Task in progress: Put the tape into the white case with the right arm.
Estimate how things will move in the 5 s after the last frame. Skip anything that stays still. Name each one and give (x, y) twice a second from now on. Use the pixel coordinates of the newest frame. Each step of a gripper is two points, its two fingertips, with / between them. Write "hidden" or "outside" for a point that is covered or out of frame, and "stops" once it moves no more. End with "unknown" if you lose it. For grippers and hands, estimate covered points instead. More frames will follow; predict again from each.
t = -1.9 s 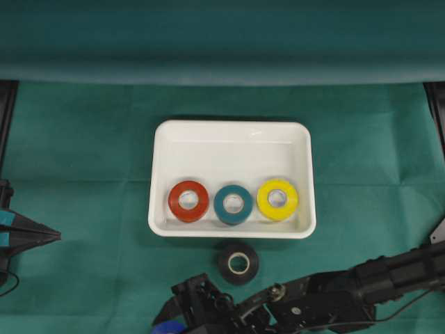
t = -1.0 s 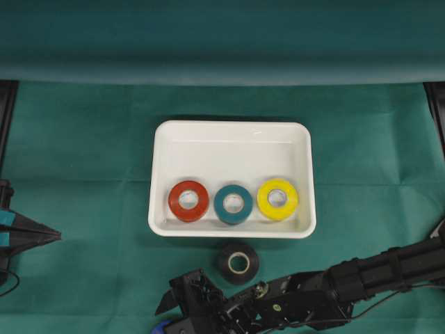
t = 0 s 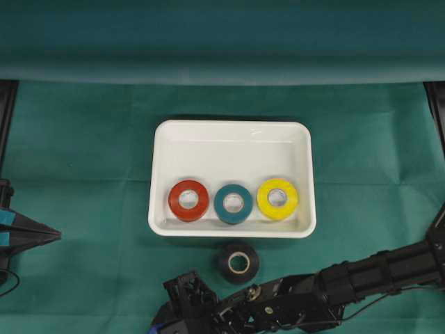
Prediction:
blue tape roll: (168, 333) (169, 333) (170, 333) (173, 324) (182, 243) (194, 176) (198, 157) (198, 157) (202, 157) stops
right gripper: (151, 324)/(161, 333) (154, 321)/(163, 333) (161, 315)/(167, 333) (165, 303)/(170, 321) (178, 221)/(180, 239) (193, 154)/(193, 171) (197, 134)/(197, 150) (195, 131)/(194, 153) (212, 131)/(209, 165) (251, 142)/(248, 176) (311, 157)/(307, 193)

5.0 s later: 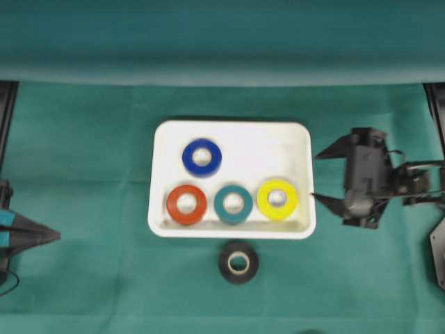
right gripper: (314, 157)/(310, 193) (356, 172)/(351, 209) (360, 207)/(361, 246) (357, 234)/(365, 273) (333, 241)/(342, 279) (292, 247)/(301, 285) (255, 253)/(265, 291) (239, 258)/(250, 295) (235, 262)/(247, 298) (233, 263)/(244, 298) (233, 263)/(242, 293)

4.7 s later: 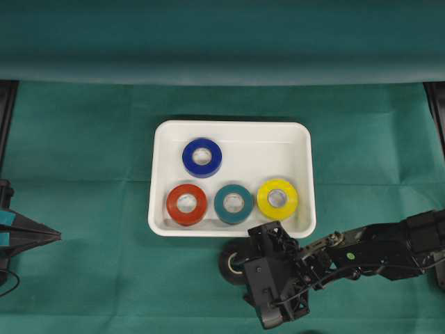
black tape roll: (238, 263) (239, 263) (238, 263) (235, 262) (238, 245) (262, 193) (279, 159) (273, 160) (265, 161) stops
right gripper: (232, 263)/(243, 297) (234, 263)/(241, 290) (234, 265)/(239, 286) (234, 267)/(237, 285) (236, 249)/(239, 268) (259, 197)/(260, 214) (275, 163)/(274, 180) (275, 159)/(272, 183) (289, 155)/(283, 191) (323, 162)/(317, 197) (350, 168)/(343, 204)

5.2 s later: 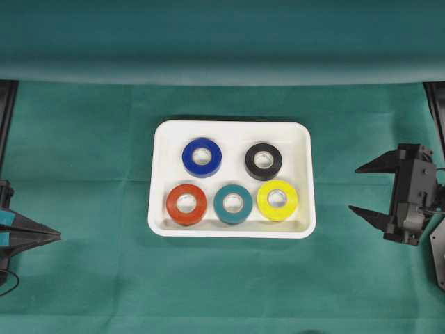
right gripper: (355, 171)/(348, 207) (346, 223)/(352, 261) (348, 259)/(362, 297) (345, 276)/(362, 313) (315, 312)/(336, 329) (296, 331)/(318, 333) (288, 333)/(310, 333) (288, 333)/(307, 333) (292, 333)/(304, 333) (284, 333)/(293, 333) (271, 323)/(281, 333)

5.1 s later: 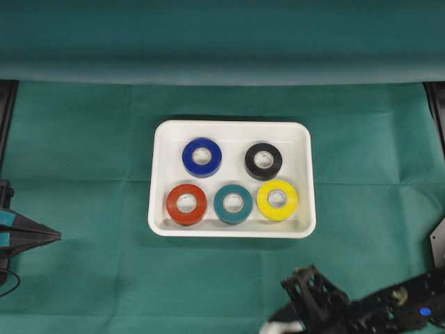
white tape roll: (280, 333) (256, 257) (244, 189) (236, 157) (233, 160) stops
right gripper: (268, 319)/(277, 333) (249, 232)/(255, 251) (242, 166)/(243, 183) (236, 135)/(236, 151) (237, 131)/(235, 157) (260, 135)/(257, 169) (297, 146)/(293, 181) (315, 163)/(313, 199) (329, 181)/(329, 219) (344, 203)/(347, 241) (356, 218)/(361, 256)

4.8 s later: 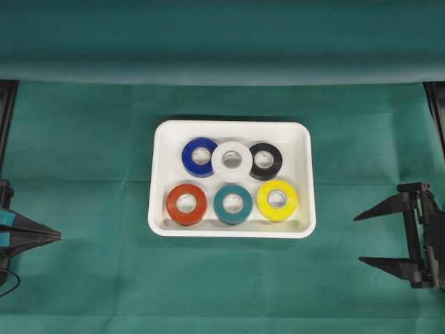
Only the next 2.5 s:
right gripper: (353, 220)/(359, 258) (360, 215)/(364, 254) (368, 210)/(370, 250) (371, 213)/(374, 253) (371, 223)/(376, 264) (371, 223)/(376, 264)

